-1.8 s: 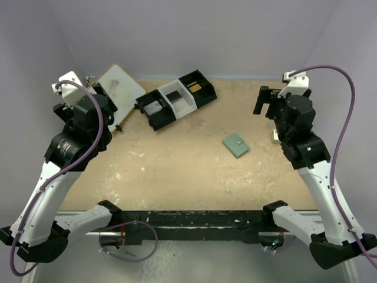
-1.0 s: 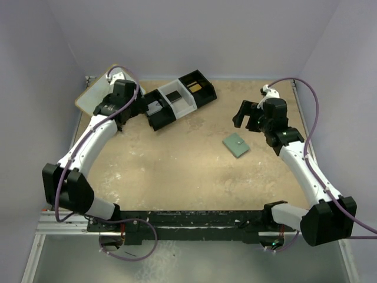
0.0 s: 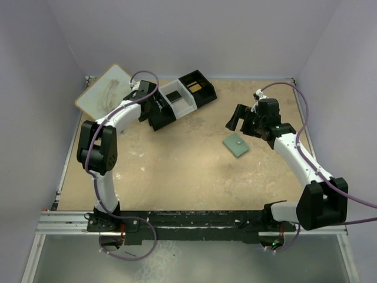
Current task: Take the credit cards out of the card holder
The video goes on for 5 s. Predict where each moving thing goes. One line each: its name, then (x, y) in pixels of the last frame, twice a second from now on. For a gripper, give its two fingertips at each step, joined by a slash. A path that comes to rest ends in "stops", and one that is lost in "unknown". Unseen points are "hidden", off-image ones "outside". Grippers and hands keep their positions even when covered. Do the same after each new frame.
black and white three-compartment tray: (176, 100) (178, 101) (180, 105) (183, 114) (187, 120) (191, 122) (194, 123) (196, 123) (197, 124) stops
green card holder: (236, 145) (236, 145) (236, 145) (236, 146) (233, 151) (224, 160) (215, 169) (213, 172) stops
robot's left gripper: (146, 118)/(156, 114) (148, 120)/(153, 118) (148, 122)/(150, 121) (148, 128)/(150, 128) (149, 131)/(151, 131) (153, 133)/(155, 132) (158, 134)/(160, 134) stops
robot's right gripper: (228, 125)/(244, 130) (230, 127)/(247, 133) (233, 137)/(251, 143) (234, 136)/(252, 140) (232, 147)/(243, 150) (214, 166)/(224, 170) (215, 169)/(226, 172) (216, 166)/(229, 168) (214, 168)/(226, 169) (212, 168)/(223, 168) (213, 169)/(222, 169)

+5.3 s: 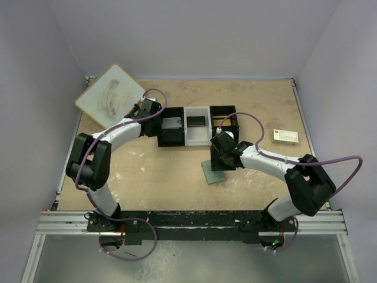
green card holder: (213, 172) (213, 172) (213, 171) (211, 171) (201, 176) (188, 183) (182, 185) (179, 184) (178, 183) stops
robot's left gripper: (159, 135)/(162, 135) (158, 137)/(161, 136) (156, 139)/(160, 138) (150, 142)/(161, 138) (153, 153)/(164, 150) (168, 176)/(178, 174) (177, 181)/(182, 180) (172, 179)/(175, 178) (174, 178)/(176, 177) (174, 177)/(177, 177) (160, 179)/(174, 176)
robot's right gripper: (213, 169)/(223, 168) (214, 169)/(222, 168) (214, 168)/(223, 167) (216, 167)/(219, 167) (203, 173)/(205, 173) (189, 180)/(190, 180) (186, 183)/(187, 183) (189, 181)/(192, 181) (190, 177)/(196, 177) (191, 181)/(193, 181) (193, 175)/(193, 175)

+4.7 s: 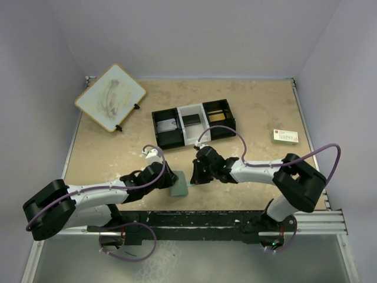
green card holder: (178, 183) (183, 181) (178, 179) (180, 179) (185, 179) stops
robot's left gripper: (172, 178)/(177, 177) (155, 175)/(170, 171) (150, 173)/(164, 168) (147, 173)/(162, 168) (167, 174)/(180, 172) (173, 176)/(184, 174) (187, 177)/(195, 176) (191, 186)/(199, 186) (192, 186)/(199, 186) (177, 176)/(186, 176) (173, 180)/(183, 180)
robot's right gripper: (191, 182)/(191, 182) (195, 177)/(195, 177) (181, 170)/(181, 170) (192, 173)/(192, 173) (208, 182)/(208, 182) (207, 182)/(207, 182) (207, 182)/(207, 182) (206, 168)/(211, 169) (196, 174)/(197, 174) (200, 180)/(201, 180) (200, 179)/(200, 179)

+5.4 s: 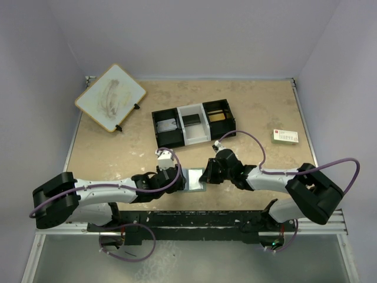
green card holder: (187, 180) (187, 180) (188, 180) (188, 180) (188, 180) (187, 180) (188, 180) (194, 179) (197, 182) stops
black credit card: hidden hidden hidden (198, 180) (197, 180) (196, 180) (197, 178) (194, 173) stops
robot's left gripper: (175, 180)/(185, 180) (185, 180)/(193, 180) (190, 181)/(195, 181) (191, 182)/(201, 183) (179, 173)/(194, 173) (174, 159)/(190, 161) (178, 166)/(192, 170) (179, 179)/(190, 181) (192, 193)/(201, 195) (177, 174)/(190, 176) (185, 164)/(193, 166)
robot's right gripper: (200, 179)/(200, 179) (200, 179)/(200, 179) (202, 177)/(202, 177) (207, 175)/(208, 175) (202, 174)/(204, 174) (192, 191)/(194, 191) (194, 196)/(199, 197) (200, 171)/(205, 173) (196, 167)/(201, 168) (201, 174)/(206, 175) (197, 174)/(199, 175)

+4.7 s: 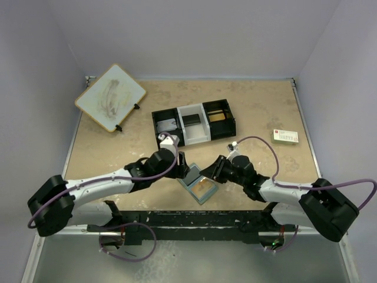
black credit card: (191, 175) (191, 175) (191, 175) (191, 175) (191, 175) (193, 178) (194, 180) (197, 182) (195, 181) stops
robot's left gripper: (178, 168)/(189, 169) (185, 166)/(192, 167) (184, 171)/(187, 172) (184, 172)/(186, 172) (184, 172)/(185, 172) (183, 173)/(184, 173) (179, 172)/(182, 172) (189, 172)/(194, 173) (188, 176)/(192, 177) (187, 175)/(190, 176) (188, 174)/(190, 175)
robot's right gripper: (200, 173)/(202, 174) (198, 177)/(199, 178) (197, 176)/(198, 177) (192, 178)/(193, 179) (194, 179)/(194, 179) (198, 181)/(198, 181) (199, 183)/(199, 183) (202, 185)/(203, 186) (203, 181)/(205, 184) (200, 180)/(203, 183) (197, 180)/(199, 182)

